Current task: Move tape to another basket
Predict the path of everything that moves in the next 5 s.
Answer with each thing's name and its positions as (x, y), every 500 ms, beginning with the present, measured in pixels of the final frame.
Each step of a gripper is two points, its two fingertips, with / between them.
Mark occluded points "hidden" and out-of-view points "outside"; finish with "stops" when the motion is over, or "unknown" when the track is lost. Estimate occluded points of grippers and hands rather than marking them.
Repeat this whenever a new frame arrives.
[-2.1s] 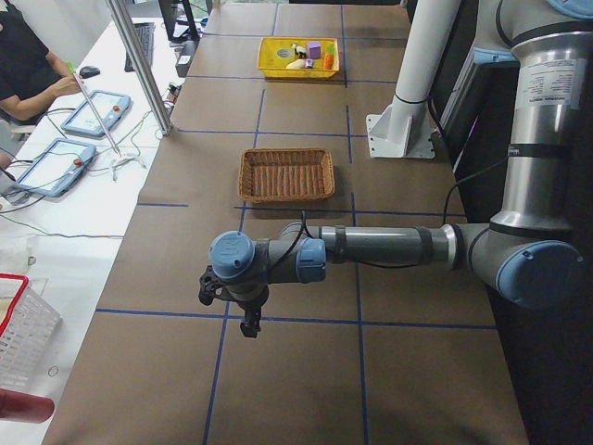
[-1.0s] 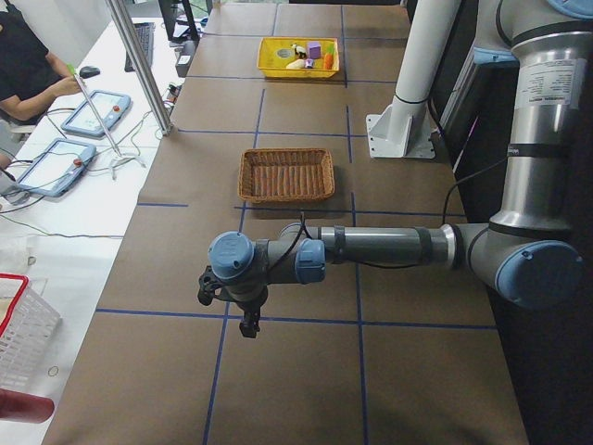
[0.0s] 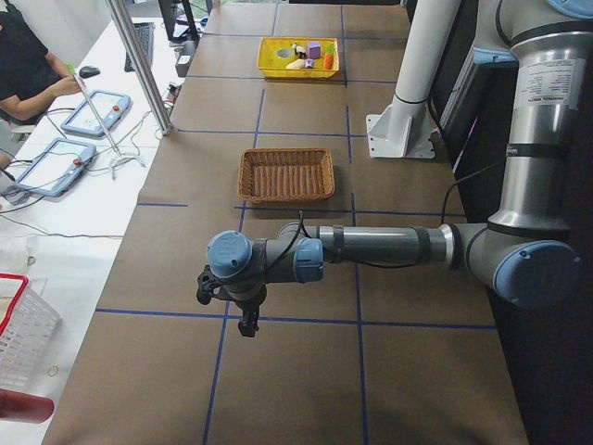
robot's left gripper: (256, 329)/(263, 295) (255, 327)/(263, 293) (255, 327)/(262, 293) (255, 327)/(262, 293) (256, 327)/(263, 293) (256, 327)/(263, 293) (255, 326)/(262, 292) (255, 326)/(262, 292) (254, 325)/(262, 291) (254, 325)/(261, 291) (247, 318)/(254, 285)
robot's right gripper: outside (266, 3)/outside (265, 23)/(265, 15) (269, 41)/(268, 33) (273, 47)/(272, 39) (277, 52)/(276, 43) (278, 53)/(276, 44) (278, 52)/(277, 44) (279, 52)/(278, 46) (279, 51)/(279, 49) (276, 42)/(276, 40)

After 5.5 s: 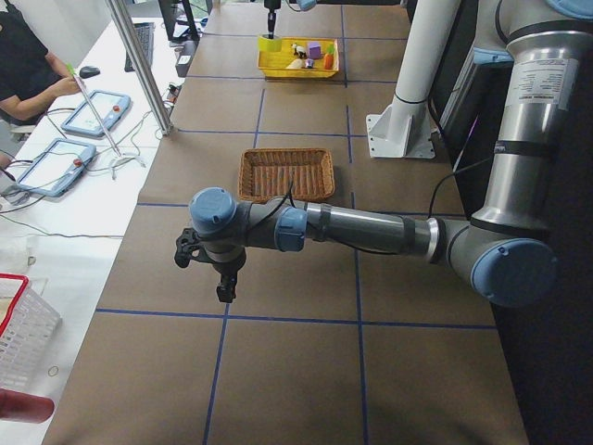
yellow tape roll: (270, 44) (273, 50) (275, 56) (286, 60) (304, 61) (322, 62) (326, 63) (328, 64) stops
robot's left gripper: (234, 298)/(241, 265) (227, 236)/(231, 206) (242, 194)/(242, 166) (266, 169)/(265, 142) (283, 133)/(277, 106) (297, 98)/(287, 74) (314, 77)/(302, 57) (323, 70)/(310, 50) (325, 68)/(312, 48) stops
robot's right gripper: (269, 38)/(269, 37) (267, 46)/(268, 46) (273, 57)/(274, 58) (284, 62)/(285, 64) (303, 61)/(304, 64) (323, 66)/(323, 70) (329, 68)/(330, 72) (329, 69)/(330, 73) stops

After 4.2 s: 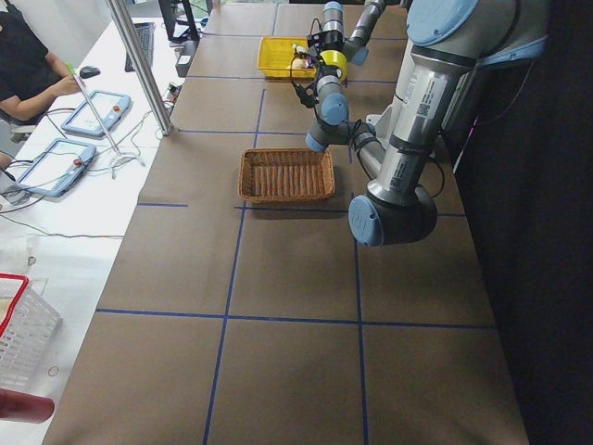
yellow tape roll: (332, 66) (332, 66) (330, 67) (327, 69) (319, 78) (306, 96) (293, 121) (287, 148) (284, 166) (286, 171) (288, 176)
robot's left gripper: (326, 68)/(313, 48) (328, 69)/(315, 49) (325, 65)/(315, 50) (322, 59)/(318, 54) (316, 64)/(313, 58) (301, 88)/(299, 83) (292, 115)/(290, 109) (285, 140)/(285, 135) (286, 166)/(286, 161) (290, 170)/(290, 159) (287, 164)/(290, 145)
robot's right gripper: (332, 72)/(332, 75) (332, 72)/(333, 76) (333, 72)/(333, 77) (332, 64)/(335, 79) (322, 61)/(325, 76) (292, 57)/(296, 65) (272, 55)/(274, 56) (264, 48)/(262, 40) (264, 37)/(261, 28) (264, 30)/(260, 21) (267, 18)/(262, 9)

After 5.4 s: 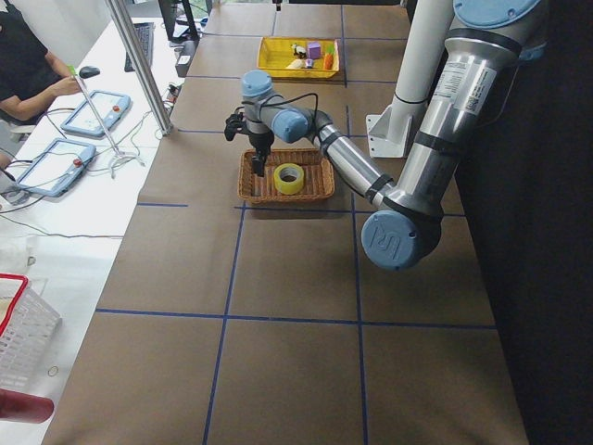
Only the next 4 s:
robot's left gripper: (263, 175)/(269, 155) (229, 227)/(238, 203) (218, 288)/(227, 259) (225, 322)/(232, 288) (256, 325)/(262, 291) (268, 329)/(272, 294) (268, 335)/(273, 300) stops
robot's right gripper: (275, 8)/(271, 1) outside outside stops

